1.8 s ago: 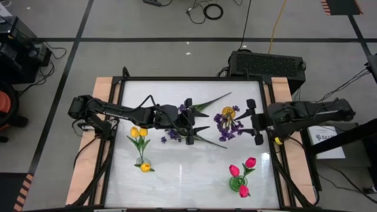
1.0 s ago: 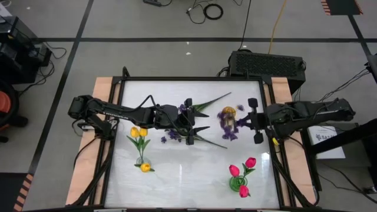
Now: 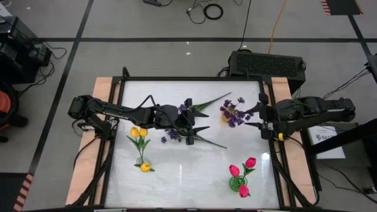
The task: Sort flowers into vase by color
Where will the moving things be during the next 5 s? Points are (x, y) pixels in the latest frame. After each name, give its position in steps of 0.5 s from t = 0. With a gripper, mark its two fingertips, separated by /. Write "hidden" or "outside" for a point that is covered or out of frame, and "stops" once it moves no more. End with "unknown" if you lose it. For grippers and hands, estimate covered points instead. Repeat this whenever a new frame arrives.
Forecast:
purple flower bunch: (199, 107) (199, 107) (199, 107) (199, 107) (199, 107) (199, 107) (196, 101) (193, 94) (190, 88) stops
robot's left gripper: (209, 116)/(210, 126) (207, 112)/(209, 122) (201, 89)/(205, 97) (200, 89)/(205, 96) (203, 97)/(207, 103) (197, 101)/(202, 109) (196, 102)/(200, 110) (197, 100)/(198, 103) (194, 84)/(195, 85) (193, 70)/(193, 71) (195, 83)/(195, 85)
robot's right gripper: (244, 123)/(244, 114) (249, 124)/(249, 114) (255, 121)/(256, 112) (263, 116)/(263, 107) (264, 116)/(264, 106) (264, 116)/(264, 106) (264, 115)/(263, 106) (262, 114)/(262, 104) (251, 113)/(251, 104) (243, 97)/(245, 85) (214, 100)/(216, 89)

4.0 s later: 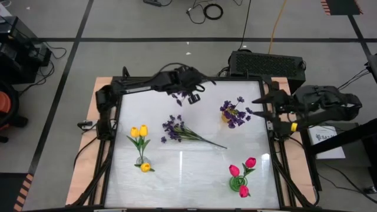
purple flower bunch: (190, 88) (189, 88) (187, 88) (187, 92) (187, 94) (190, 89) (204, 63) (212, 51) (207, 56) (203, 57) (208, 61)
robot's left gripper: (194, 84)/(195, 85) (193, 70)/(193, 71) (195, 83)/(195, 85) (194, 92)/(194, 93) (193, 94)/(193, 95) (189, 82)/(191, 95) (177, 77)/(185, 98) (201, 76)/(207, 94) (211, 85)/(212, 101) (215, 91)/(215, 98) (208, 93)/(208, 94)
robot's right gripper: (251, 113)/(251, 104) (243, 97)/(245, 85) (214, 100)/(216, 89) (200, 97)/(202, 87) (200, 94)/(201, 90) (203, 93)/(203, 93) (219, 65)/(219, 64) (209, 67)/(209, 67) (207, 72)/(207, 71) (202, 72)/(202, 71) (204, 81)/(204, 75)

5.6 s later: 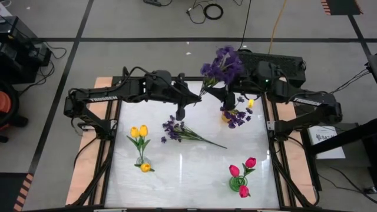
purple flower bunch: (235, 114) (235, 114) (235, 114) (235, 114) (235, 114) (231, 112) (228, 111) (230, 113) (230, 113) (229, 114) (226, 111)
purple flower bunch: (219, 71) (219, 72) (219, 72) (246, 57) (245, 68) (243, 75) (247, 74) (255, 71) (246, 73) (236, 76) (231, 79)
robot's left gripper: (201, 98)/(201, 99) (198, 99)/(198, 100) (198, 99)/(198, 102) (192, 92)/(195, 105) (196, 110)/(197, 122) (196, 115)/(197, 127) stops
robot's right gripper: (204, 88)/(204, 74) (202, 85)/(203, 78) (202, 82)/(203, 82) (229, 67)/(229, 67) (237, 79)/(237, 79) (233, 86)/(233, 86) (236, 84)/(236, 84) (243, 78)/(243, 78) (234, 83)/(234, 83) (229, 85)/(229, 84) (226, 90)/(226, 90)

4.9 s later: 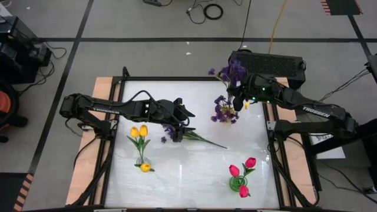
purple flower bunch: (232, 78) (229, 84) (229, 90) stops
robot's left gripper: (195, 116)/(195, 129) (195, 116)/(195, 129) (195, 116)/(195, 129) (193, 119)/(193, 131) (195, 120)/(194, 132) (194, 123)/(192, 133) (194, 129)/(192, 140) (191, 129)/(189, 141) (190, 128)/(189, 138) (190, 128)/(189, 138) (188, 129)/(187, 134)
robot's right gripper: (227, 89)/(227, 89) (226, 93)/(226, 93) (226, 95)/(229, 92) (239, 96)/(242, 90) (244, 101)/(247, 94) stops

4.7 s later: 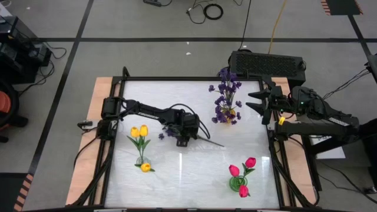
purple flower bunch: (184, 131) (181, 124) (178, 112) (174, 100) (172, 87) (165, 74) (165, 79) (165, 83) (171, 79) (181, 67) (186, 59)
robot's left gripper: (189, 129)/(188, 138) (186, 125)/(185, 127) (181, 115)/(181, 116) (177, 102)/(177, 103) (178, 91)/(177, 92) (169, 77)/(169, 78) (171, 85)/(170, 86) (171, 84)/(171, 85) (172, 76)/(173, 86) (140, 52)/(151, 66) (145, 63)/(152, 82)
robot's right gripper: (245, 103)/(247, 95) (245, 103)/(247, 95) (245, 103)/(247, 95) (246, 100)/(247, 92) (240, 91)/(241, 81) (207, 97)/(210, 86) (199, 94)/(201, 88) (200, 95)/(200, 95) (203, 94)/(203, 94) (220, 85)/(220, 85) (229, 80)/(229, 80)

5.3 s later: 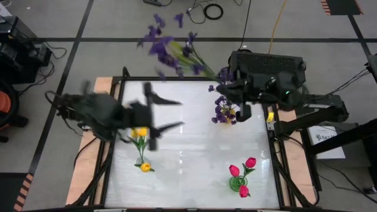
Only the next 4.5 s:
purple flower bunch: (181, 56) (186, 66) (190, 74) (190, 74) (187, 73) (187, 74) (202, 90) (207, 103) stops
robot's left gripper: (179, 101)/(181, 119) (205, 94)/(207, 109) (214, 95)/(214, 108) (216, 98)/(216, 105) (214, 103)/(214, 104) (193, 102)/(193, 103) (184, 115)/(184, 116) (182, 117)/(182, 118) (182, 119)/(182, 120) (179, 120)/(179, 121)
robot's right gripper: (218, 87)/(218, 87) (215, 97)/(215, 97) (205, 103)/(205, 103) (205, 102)/(205, 102) (203, 105)/(203, 103) (208, 112)/(208, 100) (194, 117)/(194, 100) (188, 122)/(187, 104) (187, 121)/(186, 102) (185, 117)/(184, 107)

